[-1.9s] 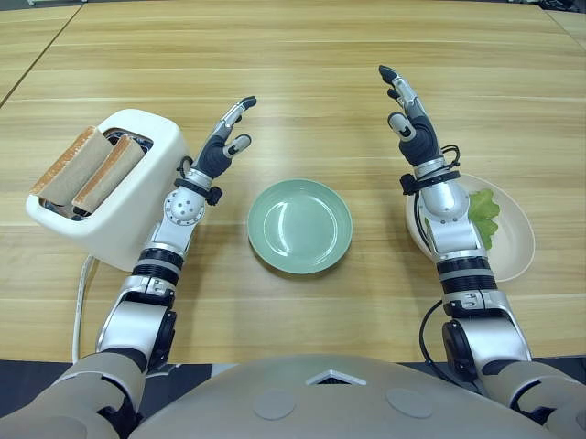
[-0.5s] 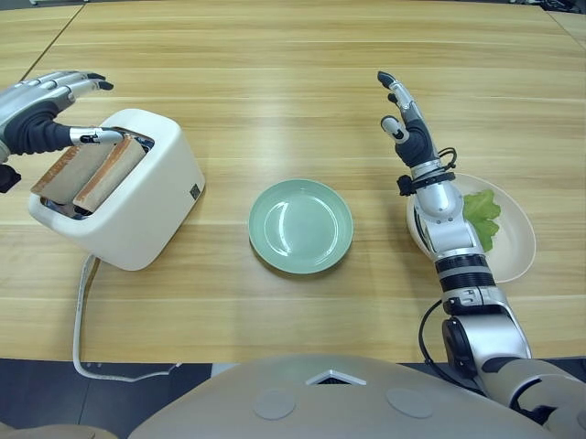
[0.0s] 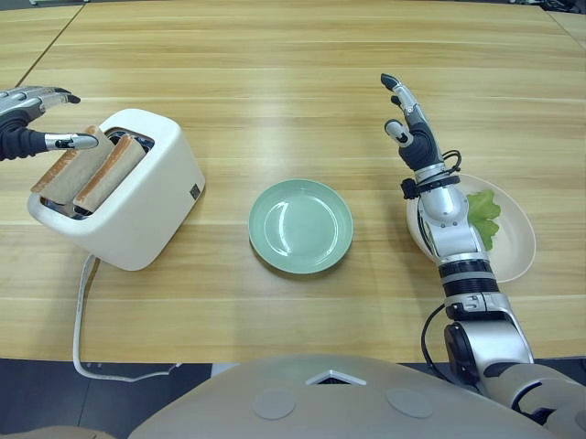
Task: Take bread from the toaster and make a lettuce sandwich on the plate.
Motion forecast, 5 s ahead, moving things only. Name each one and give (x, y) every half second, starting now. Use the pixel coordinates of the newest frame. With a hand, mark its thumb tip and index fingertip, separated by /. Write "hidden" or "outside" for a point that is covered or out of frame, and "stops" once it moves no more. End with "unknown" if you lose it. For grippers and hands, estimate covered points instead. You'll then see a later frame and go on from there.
slice of bread: (77, 172) (73, 167) (72, 73) (184, 86) (276, 179) (287, 221) (290, 228) stops
green lettuce leaf: (466, 221) (466, 221) (466, 221) (466, 221) (466, 221) (466, 221) (466, 221) (466, 222) (476, 227) (478, 228) (479, 222)
cream plate: (471, 227) (471, 227) (471, 227) (471, 227) (471, 227) (471, 227) (471, 227) (471, 224) (480, 228) stops
left robot hand: (96, 142)/(79, 101) (82, 158)/(72, 131) (47, 56)/(48, 37) (164, 64)/(172, 44) (276, 155)/(284, 139) (289, 196)/(294, 185) (291, 155)/(288, 143) (277, 149)/(275, 136) (276, 160)/(278, 139) stops
right robot hand: (388, 123)/(383, 76) (393, 127)/(386, 78) (393, 115)/(387, 65) (405, 108)/(412, 44) (446, 149)/(467, 102) (457, 186)/(479, 160) (450, 202)/(469, 170) (435, 234)/(450, 196) (448, 236)/(460, 198) (458, 240)/(470, 202) (485, 243)/(475, 212)

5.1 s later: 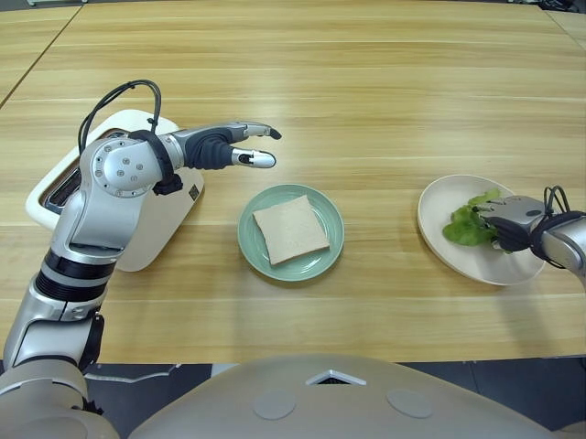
green lettuce leaf: (479, 220) (423, 161) (304, 210) (281, 238) (293, 230) (297, 235) (301, 244) (304, 252) stops
left robot hand: (274, 161)/(279, 137) (276, 158)/(281, 134) (261, 96)/(271, 75) (256, 94)/(266, 76) (256, 93)/(266, 74) (256, 94)/(267, 75) (256, 97)/(267, 77) (255, 100)/(267, 80) (256, 103)/(268, 82) (257, 106)/(269, 84) (260, 108)/(272, 87)
right robot hand: (492, 243)/(476, 214) (461, 169)/(445, 145) (323, 213)/(309, 197) (311, 233)/(295, 217) (319, 216)/(302, 202) (325, 202)/(311, 171) (330, 187)/(320, 136) (335, 173)/(330, 101) (320, 234)/(308, 214) (288, 226)/(277, 198) (287, 229)/(277, 207)

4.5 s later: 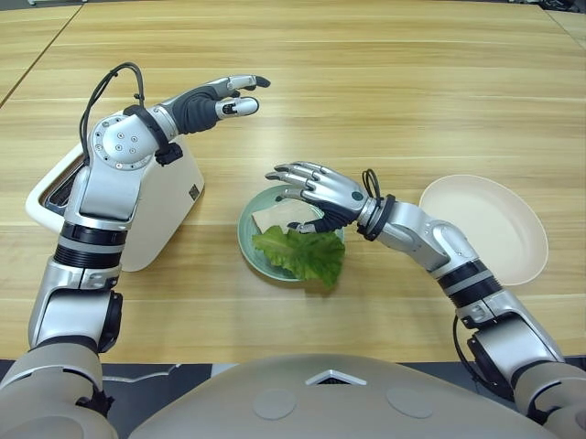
slice of bread: hidden hidden hidden (109, 178) (109, 178) (109, 178) (106, 177) (99, 173) (94, 148) (92, 91) (261, 160)
green lettuce leaf: (304, 252) (304, 248) (304, 243) (301, 232) (295, 220) (290, 219) stops
left robot hand: (257, 106)/(269, 84) (260, 108)/(272, 87) (264, 110)/(276, 90) (266, 112)/(277, 92) (265, 112)/(276, 93) (262, 109)/(273, 88) (227, 118)/(234, 94) (146, 150)/(145, 122) (96, 140)/(90, 111) (92, 69)/(84, 45) (262, 143)/(266, 123)
right robot hand: (288, 226)/(277, 198) (287, 229)/(277, 207) (285, 232)/(276, 215) (283, 230)/(275, 215) (279, 226)/(269, 211) (278, 231)/(261, 200) (295, 221)/(274, 166) (322, 191)/(310, 134) (338, 170)/(333, 113) (338, 165)/(336, 109) (342, 155)/(342, 99)

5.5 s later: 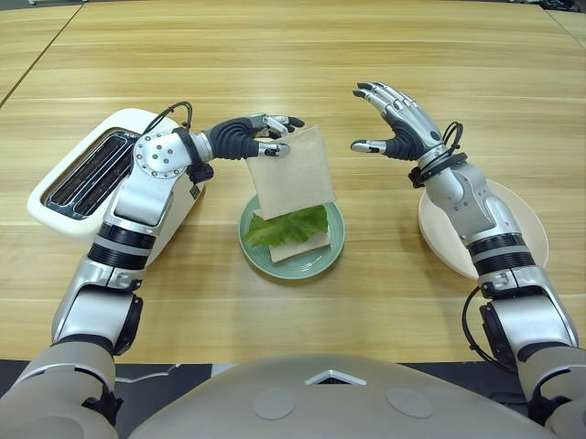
slice of bread: (292, 228) (292, 227) (291, 226) (291, 225) (290, 223) (288, 216) (287, 211) (287, 210) (290, 204) (294, 190) (293, 176)
slice of bread: (291, 173) (293, 191) (295, 209) (295, 219) (294, 216) (292, 211) (290, 204) (290, 202) (293, 197) (297, 184) (297, 169)
green lettuce leaf: (288, 219) (287, 219) (286, 219) (285, 219) (284, 216) (282, 211) (280, 205) (279, 204) (282, 198) (287, 183) (287, 171)
green plate: (291, 230) (290, 229) (290, 228) (289, 227) (289, 225) (286, 218) (284, 214) (284, 213) (286, 207) (290, 193) (290, 179)
left robot hand: (288, 149)/(287, 133) (290, 167)/(289, 152) (291, 184)/(292, 171) (292, 194)/(292, 182) (290, 192)/(291, 181) (286, 159)/(298, 157) (277, 129)/(303, 111) (258, 224)/(271, 225) (248, 288)/(256, 288) (237, 220)/(264, 210) (180, 120)/(256, 93)
right robot hand: (352, 146)/(354, 92) (361, 169)/(344, 110) (371, 191)/(334, 128) (364, 224)/(316, 163) (332, 271)/(285, 226) (324, 282)/(279, 242) (325, 266)/(279, 226) (340, 250)/(307, 230) (322, 276)/(311, 271) (359, 232)/(327, 208) (462, 144)/(372, 77)

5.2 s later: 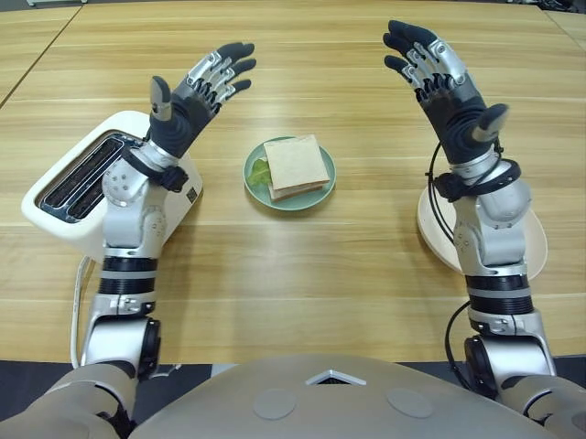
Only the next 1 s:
left robot hand: (157, 80)/(253, 47) (233, 120)/(230, 48) (231, 194)/(226, 110)
right robot hand: (504, 109)/(390, 25) (442, 128)/(450, 35) (463, 196)/(452, 113)

